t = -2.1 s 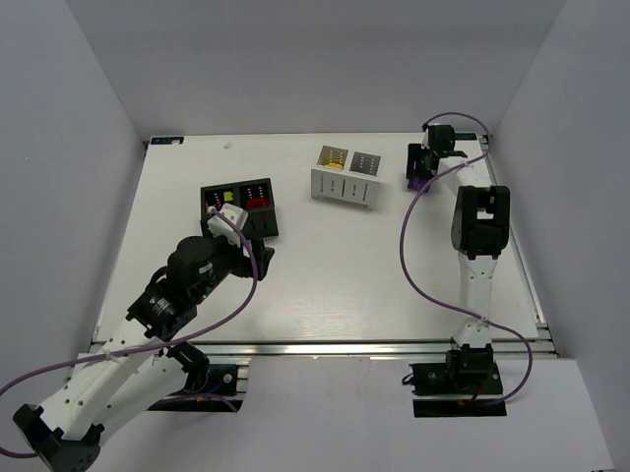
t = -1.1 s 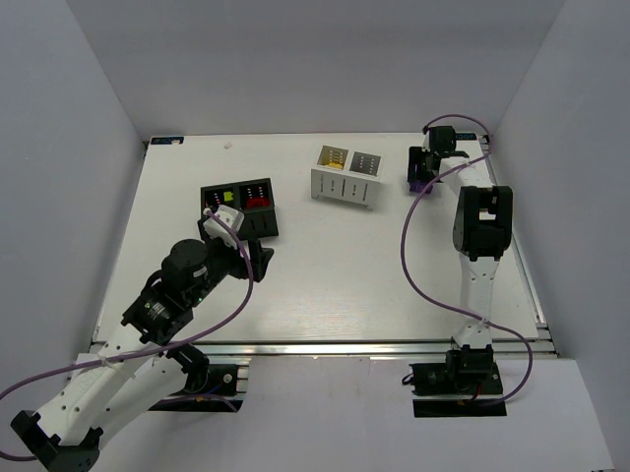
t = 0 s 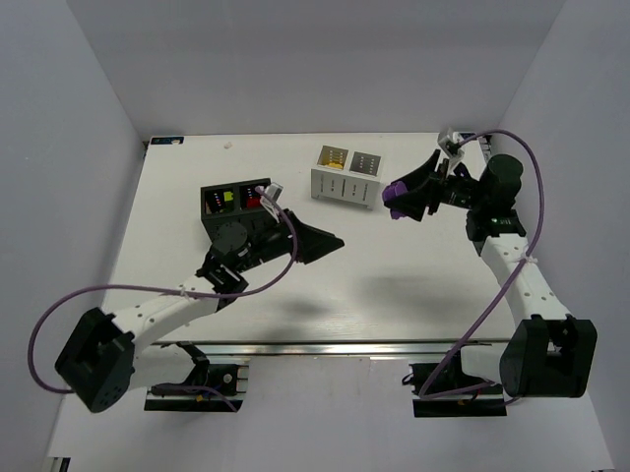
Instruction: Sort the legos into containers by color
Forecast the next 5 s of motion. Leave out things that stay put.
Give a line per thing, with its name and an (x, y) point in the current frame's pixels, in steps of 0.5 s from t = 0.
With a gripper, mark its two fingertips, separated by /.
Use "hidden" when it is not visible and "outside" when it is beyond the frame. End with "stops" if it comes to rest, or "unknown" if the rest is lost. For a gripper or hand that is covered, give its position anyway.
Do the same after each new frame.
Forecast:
purple rounded lego piece: (394, 194) (391, 197) (396, 166) (391, 180) (384, 206) (371, 220) (364, 224) (361, 226) (354, 224) (329, 214) (313, 231)
purple flat lego brick: (398, 204) (397, 208) (401, 180) (399, 191) (393, 211) (380, 222) (373, 226) (370, 229) (361, 227) (334, 219) (321, 236)
robot's left gripper: (335, 236)/(343, 241) (356, 239)/(356, 240) (362, 224)/(372, 229) (345, 218)/(360, 222) (336, 200)/(357, 203) (345, 214)/(366, 219) (350, 221)/(369, 225) (355, 224)/(365, 225) (346, 220)/(356, 222) (320, 215)/(331, 218) (303, 228)/(313, 235)
robot's right gripper: (384, 200)/(390, 184) (384, 203)/(379, 192) (386, 177)/(389, 150) (379, 187)/(386, 162) (376, 221)/(380, 188) (358, 236)/(360, 205) (351, 241)/(353, 210) (351, 241)/(353, 211) (354, 247)/(361, 210) (362, 245)/(377, 214) (354, 254)/(356, 227)

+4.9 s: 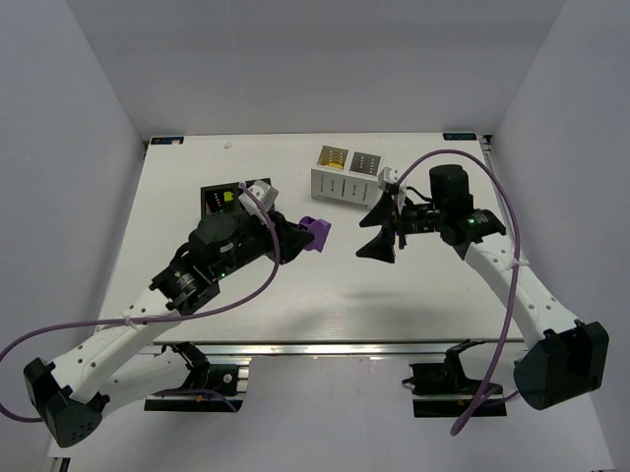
purple rounded lego piece: (312, 230) (317, 236) (323, 241) (325, 245) (315, 232) (283, 213) (268, 227) (275, 231) (304, 241) (332, 249) (335, 246)
purple flat lego brick: (320, 235) (327, 241) (332, 247) (334, 252) (334, 245) (354, 203) (363, 161) (365, 166) stops
robot's left gripper: (303, 228)/(313, 235) (311, 233)/(319, 242) (319, 240)/(326, 249) (319, 242)/(326, 252) (310, 226)/(319, 235) (272, 198)/(285, 206) (259, 224)/(272, 232) (265, 226)/(277, 235) (308, 238)/(316, 248) (334, 245)/(339, 257) (329, 239)/(335, 252)
robot's right gripper: (355, 252)/(358, 225) (343, 260)/(337, 231) (333, 258)/(327, 235) (332, 257)/(328, 244) (333, 250)/(331, 238) (351, 218)/(356, 209) (360, 154)/(370, 148) (365, 163)/(379, 157) (363, 164)/(368, 158) (367, 246)/(363, 214) (349, 257)/(346, 226)

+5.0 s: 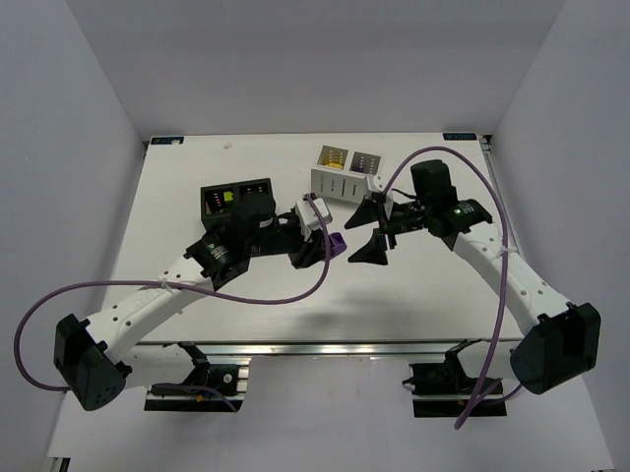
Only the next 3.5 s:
purple rounded lego piece: (335, 246) (335, 246) (342, 226) (356, 194) (365, 167) (361, 160) (363, 164) (365, 166)
robot's left gripper: (330, 239)/(335, 252) (330, 240)/(335, 253) (326, 231)/(338, 257) (279, 208)/(309, 229) (266, 222)/(296, 240) (265, 221)/(295, 240) (263, 221)/(294, 241) (270, 227)/(299, 246)
robot's right gripper: (346, 258)/(343, 228) (337, 254)/(334, 234) (336, 250)/(335, 237) (360, 196)/(367, 186) (369, 168)/(379, 161) (364, 160)/(374, 154) (363, 164)/(388, 148) (391, 216)/(420, 201)

